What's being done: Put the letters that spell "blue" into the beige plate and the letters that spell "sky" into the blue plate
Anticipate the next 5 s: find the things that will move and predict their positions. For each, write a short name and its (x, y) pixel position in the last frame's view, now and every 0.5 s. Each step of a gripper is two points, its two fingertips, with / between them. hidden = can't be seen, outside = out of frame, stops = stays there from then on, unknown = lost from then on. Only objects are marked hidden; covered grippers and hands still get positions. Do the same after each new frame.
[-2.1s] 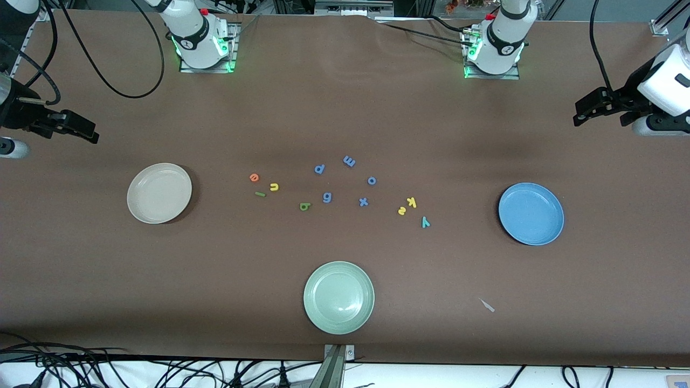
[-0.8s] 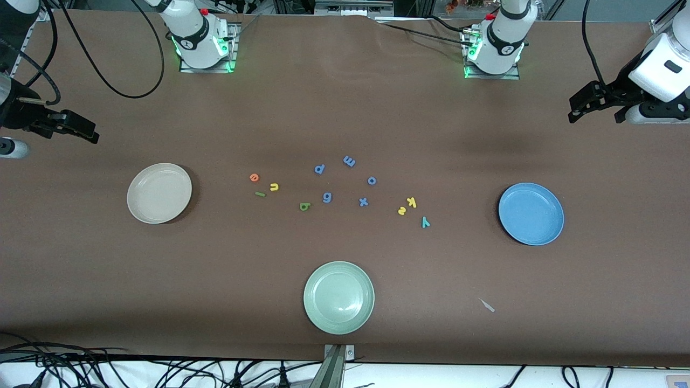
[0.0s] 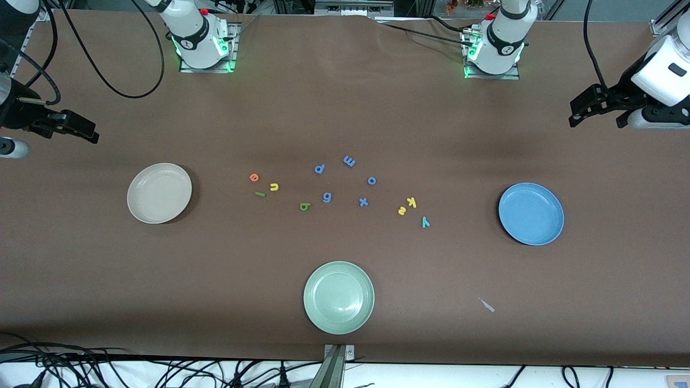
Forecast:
robot's left gripper: (572, 122)/(615, 123) (572, 122)/(615, 122) (572, 121)/(615, 122) (572, 121)/(615, 121) (572, 119)/(615, 119) (572, 119)/(615, 119) (572, 119)/(615, 119) (570, 119)/(613, 119) (567, 119)/(610, 119) (519, 143)/(559, 149) (449, 172)/(482, 181)
robot's right gripper: (54, 135)/(95, 140) (54, 135)/(95, 140) (55, 135)/(96, 140) (80, 157)/(120, 153) (143, 188)/(178, 181) (200, 203)/(231, 200) (220, 190)/(249, 189) (228, 182)/(256, 180) (235, 181)/(262, 179) (244, 180)/(263, 179) (247, 180)/(260, 179)

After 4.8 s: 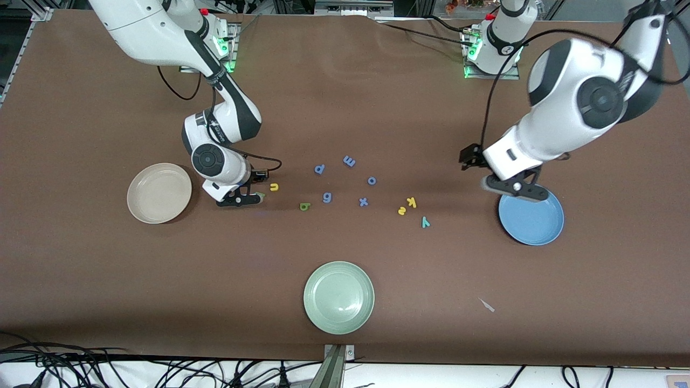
robot's left gripper: (464, 166)/(499, 175) (425, 177)/(454, 187) (407, 197)/(435, 206) (392, 203)/(418, 212) (386, 209)/(410, 217) (390, 212)/(406, 217) (390, 211)/(408, 217) (397, 210)/(410, 215) (402, 211)/(409, 214) (432, 212)/(439, 214) (504, 200)/(511, 203)
robot's right gripper: (247, 180)/(261, 179) (248, 180)/(258, 179) (249, 180)/(257, 179) (246, 181)/(255, 181) (194, 192)/(203, 190) (157, 193)/(167, 191) (156, 200)/(184, 193) (198, 199)/(225, 187) (227, 203)/(252, 187) (239, 207)/(258, 186) (249, 204)/(263, 187)

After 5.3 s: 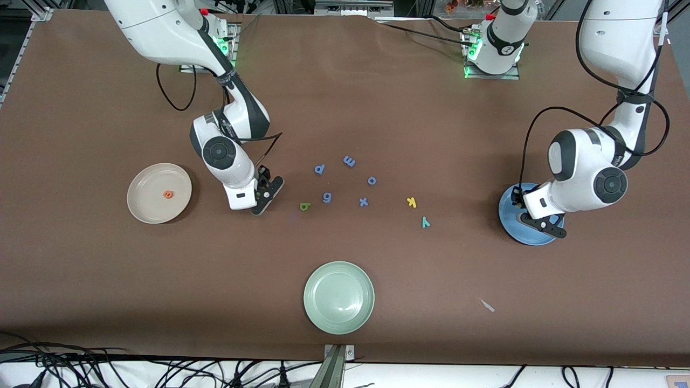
yellow letter k: (411, 202) (411, 202) (411, 202) (411, 202) hidden hidden hidden hidden hidden hidden (519, 207)
robot's left gripper: (513, 201)/(520, 204) (505, 200)/(526, 209) (457, 196)/(479, 207) (413, 195)/(437, 200) (397, 201)/(420, 205) (400, 204)/(415, 206) (401, 204)/(409, 206) (421, 203)/(429, 205) (491, 207)/(498, 211) (522, 207)/(529, 212) (512, 206)/(532, 219)
robot's right gripper: (252, 203)/(263, 189) (253, 200)/(263, 187) (256, 199)/(261, 192) (252, 198)/(254, 195) (188, 199)/(191, 197) (156, 192)/(163, 187) (167, 195)/(194, 187) (214, 190)/(244, 189) (257, 192)/(285, 195) (262, 191)/(288, 194) (264, 188)/(282, 190)

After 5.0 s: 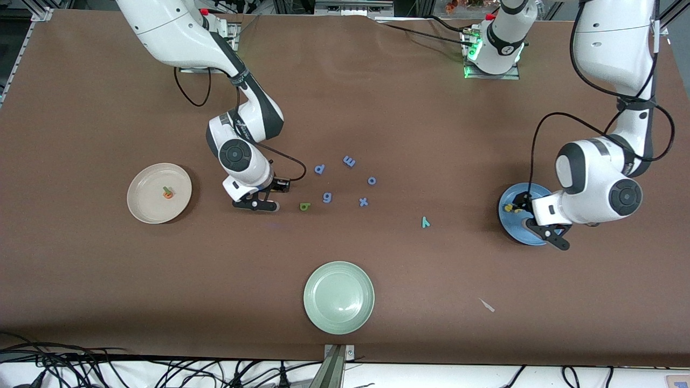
teal letter y: (425, 222) (425, 222) (425, 222) (425, 222) (425, 222) (431, 222) (475, 220) (532, 212) (529, 218) (522, 224) (522, 224)
robot's left gripper: (513, 206)/(533, 219) (430, 211)/(450, 222) (414, 215)/(433, 222) (413, 217)/(427, 221) (419, 220)/(423, 221) (421, 220)/(424, 221) (471, 213)/(474, 215) (533, 208)/(537, 210) (539, 211)/(545, 215) (532, 206)/(557, 218) (550, 180)/(581, 194)
robot's right gripper: (264, 188)/(282, 190) (266, 188)/(280, 189) (269, 188)/(277, 189) (236, 192)/(245, 191) (173, 193)/(182, 192) (160, 196)/(178, 193) (189, 201)/(219, 200) (237, 194)/(265, 200) (273, 199)/(300, 207) (285, 203)/(311, 211) (288, 203)/(314, 211)

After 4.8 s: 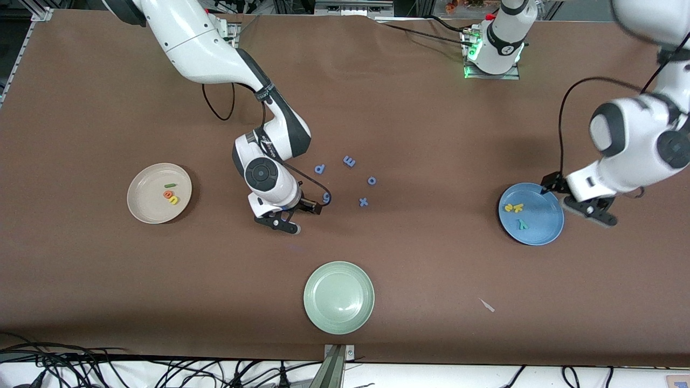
robot's left gripper: (542, 190)/(572, 204) (554, 159)/(588, 177) (565, 107)/(607, 124) (573, 102)/(620, 112) (570, 119)/(615, 129) (567, 114)/(611, 124) (587, 126)/(631, 132) (584, 135)/(627, 141) (586, 134)/(629, 140) (578, 134)/(622, 139) (576, 134)/(619, 139)
robot's right gripper: (288, 203)/(313, 211) (291, 203)/(312, 210) (296, 203)/(311, 208) (299, 205)/(308, 207) (290, 205)/(299, 207) (220, 206)/(230, 205) (163, 196)/(172, 193) (154, 187)/(167, 183) (153, 183)/(185, 177) (151, 169)/(186, 163) (135, 160)/(172, 154)

